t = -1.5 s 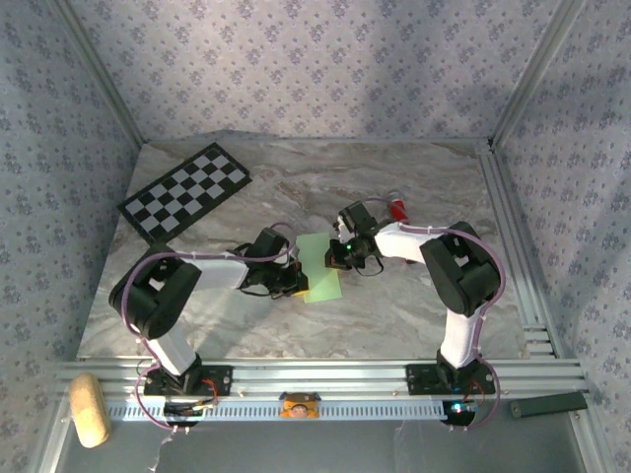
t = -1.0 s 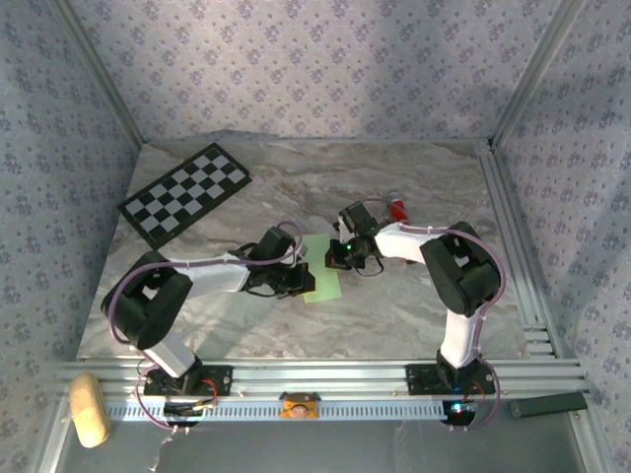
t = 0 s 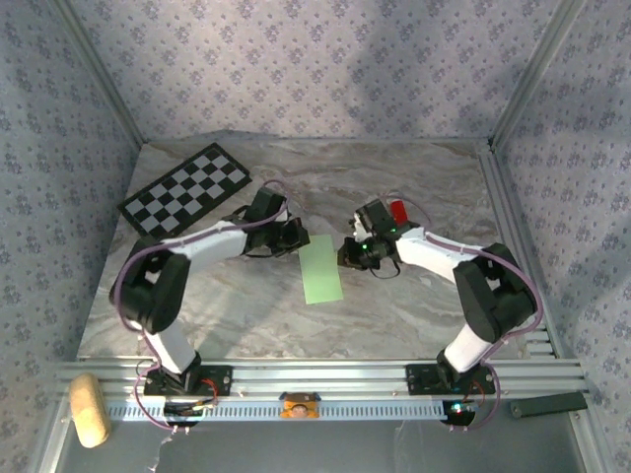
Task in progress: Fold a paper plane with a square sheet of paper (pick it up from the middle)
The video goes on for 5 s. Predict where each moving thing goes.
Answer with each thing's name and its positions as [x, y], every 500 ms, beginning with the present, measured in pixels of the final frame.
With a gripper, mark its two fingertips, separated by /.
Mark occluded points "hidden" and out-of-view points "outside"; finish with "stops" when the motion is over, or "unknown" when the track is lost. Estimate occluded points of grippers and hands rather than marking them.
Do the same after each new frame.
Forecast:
robot's left gripper: [309, 242]/[309, 242] [306, 236]/[306, 236] [307, 245]/[307, 245] [308, 245]/[308, 245] [310, 245]/[310, 245] [315, 244]/[315, 244] [315, 244]/[321, 240] [317, 238]/[327, 239] [324, 288]/[337, 298] [331, 286]/[343, 301] [332, 286]/[341, 298]
robot's right gripper: [339, 263]/[342, 263] [346, 279]/[349, 280] [341, 282]/[347, 284] [338, 286]/[345, 289] [331, 280]/[337, 284] [331, 274]/[336, 278] [335, 276]/[336, 276] [335, 274]/[337, 275] stops

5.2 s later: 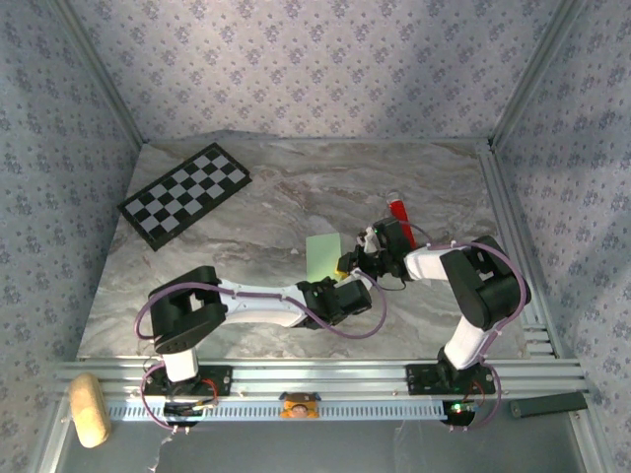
robot's left gripper: [335, 289]/[340, 294] [339, 293]/[339, 293] [334, 286]/[334, 286] [335, 285]/[335, 285] [334, 284]/[334, 284] [332, 283]/[332, 283] [334, 281]/[334, 281] [330, 278]/[330, 278] [324, 274]/[324, 274] [319, 276]/[319, 276] [317, 274]/[317, 274]
robot's right gripper: [335, 270]/[337, 272] [340, 268]/[343, 272] [363, 254]/[374, 262] [358, 271]/[363, 273] [343, 290]/[344, 290] [345, 289]/[345, 289] [338, 286]/[339, 286] stops

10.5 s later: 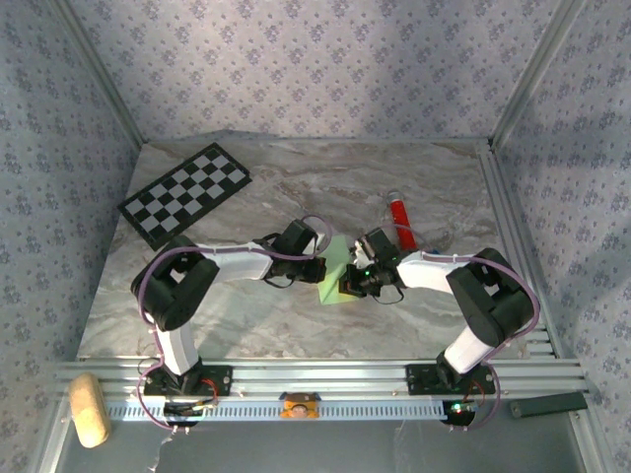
robot's right gripper: [340, 291]/[340, 291] [340, 290]/[341, 291] [338, 274]/[338, 274] [329, 277]/[329, 277] [331, 280]/[331, 280] [337, 272]/[337, 272] [339, 266]/[340, 266] [343, 265]/[344, 265] [350, 263]/[350, 263] [344, 258]/[344, 258] [340, 272]/[340, 272]

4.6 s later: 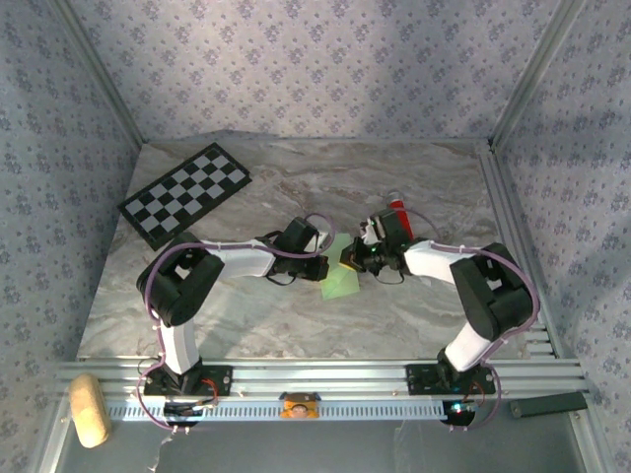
robot's left gripper: [325, 273]/[325, 273] [324, 273]/[324, 273] [308, 258]/[317, 259] [337, 283]/[337, 283] [343, 283]/[343, 283] [338, 288]/[338, 288] [335, 290]/[336, 290] [329, 297]/[330, 297] [321, 304]/[322, 304] [335, 280]/[335, 280] [330, 290]/[330, 290]

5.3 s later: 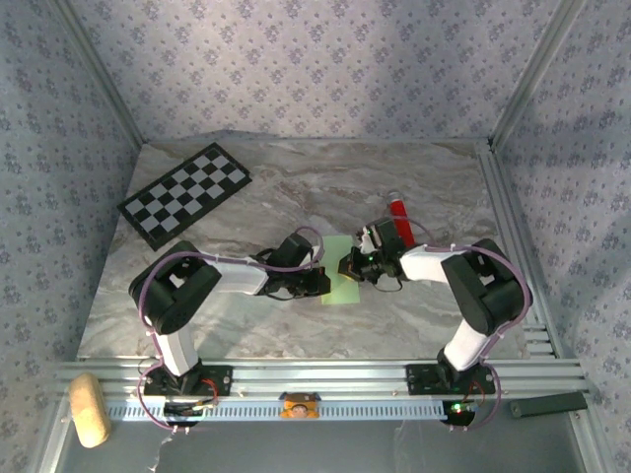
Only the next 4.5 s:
robot's left gripper: [330, 290]/[330, 290] [330, 291]/[330, 291] [329, 291]/[329, 291] [333, 283]/[333, 283] [339, 288]/[339, 288] [328, 302]/[328, 302] [325, 294]/[326, 294] [333, 269]/[333, 269] [325, 280]/[325, 280] [328, 280]/[328, 280]
robot's right gripper: [338, 271]/[338, 271] [358, 261]/[358, 261] [344, 272]/[344, 272] [347, 274]/[348, 274] [348, 274]/[348, 274] [348, 274]/[348, 274] [345, 270]/[346, 271] [355, 271]/[360, 274] [349, 283]/[358, 288] [347, 289]/[358, 295]

